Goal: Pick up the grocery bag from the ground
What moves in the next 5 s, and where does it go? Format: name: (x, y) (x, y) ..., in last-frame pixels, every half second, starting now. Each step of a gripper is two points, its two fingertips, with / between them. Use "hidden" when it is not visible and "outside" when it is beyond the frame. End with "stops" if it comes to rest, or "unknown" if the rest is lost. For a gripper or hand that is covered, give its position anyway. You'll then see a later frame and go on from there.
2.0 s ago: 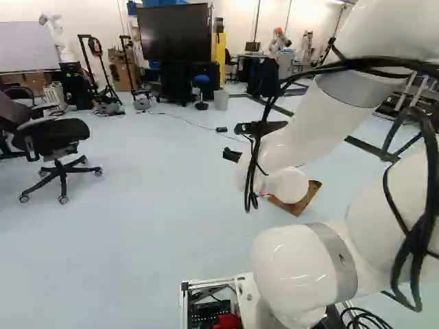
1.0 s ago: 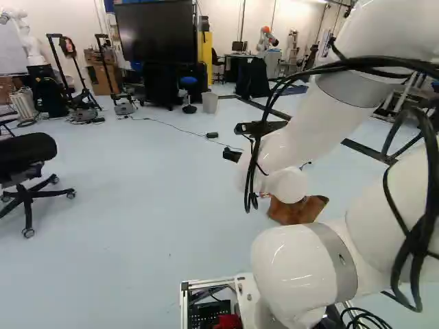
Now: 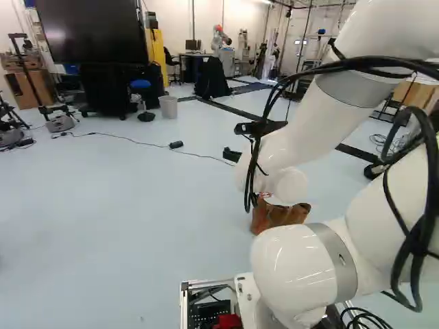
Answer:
brown paper grocery bag: (279, 219) (269, 229) (265, 232) stops
black two-finger gripper: (225, 151)/(286, 160) (225, 151)/(286, 160) (225, 146)/(280, 153) (225, 144)/(272, 150) (226, 152)/(266, 157) (229, 164)/(263, 170) (233, 171)/(265, 178) (236, 177)/(266, 184) (239, 181)/(267, 188) (241, 185)/(268, 192) (250, 193)/(266, 199)

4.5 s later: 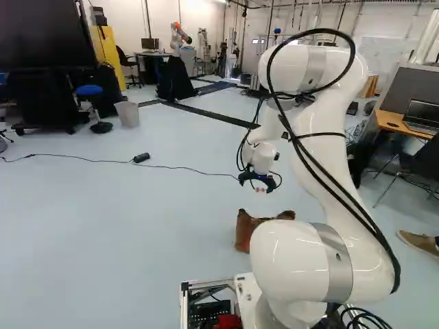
black two-finger gripper: (241, 185)/(268, 193) (251, 193)/(266, 200) (260, 202)/(263, 207) (266, 209)/(261, 214) (264, 214)/(260, 221) (263, 218)/(260, 225) (262, 221)/(258, 228) (260, 223)/(257, 230) (259, 226)/(256, 231) (258, 226)/(256, 229) (257, 223)/(255, 225)

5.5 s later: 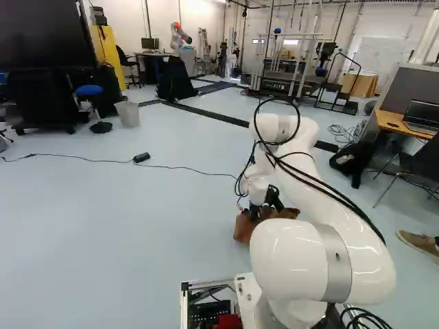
brown paper grocery bag: (265, 227) (266, 223) (267, 221) (269, 218) (270, 217) (272, 214) (274, 212) (276, 210) (278, 209) stops
black two-finger gripper: (257, 219)/(254, 221) (257, 217)/(254, 219) (258, 214)/(254, 216) (259, 211)/(256, 213) (261, 209)/(257, 211) (262, 207)/(259, 209) (265, 205)/(261, 207) (267, 203)/(263, 205) (269, 201)/(265, 203) (271, 200)/(267, 202) (272, 200)/(269, 202)

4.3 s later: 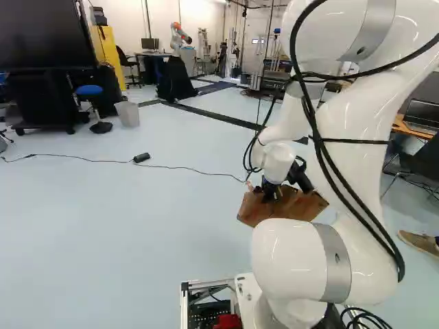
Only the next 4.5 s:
brown paper grocery bag: (280, 208) (281, 207) (282, 207) (283, 206) (282, 199) (279, 188) (275, 174) (268, 161) (261, 154) (257, 150)
black two-finger gripper: (270, 200)/(267, 202) (272, 200)/(268, 202) (273, 200)/(270, 202) (274, 199)/(271, 202) (274, 192)/(270, 194) (271, 181)/(268, 183) (266, 168)/(265, 170) (259, 158)/(261, 160) (254, 153)/(257, 154) (252, 152)/(256, 154)

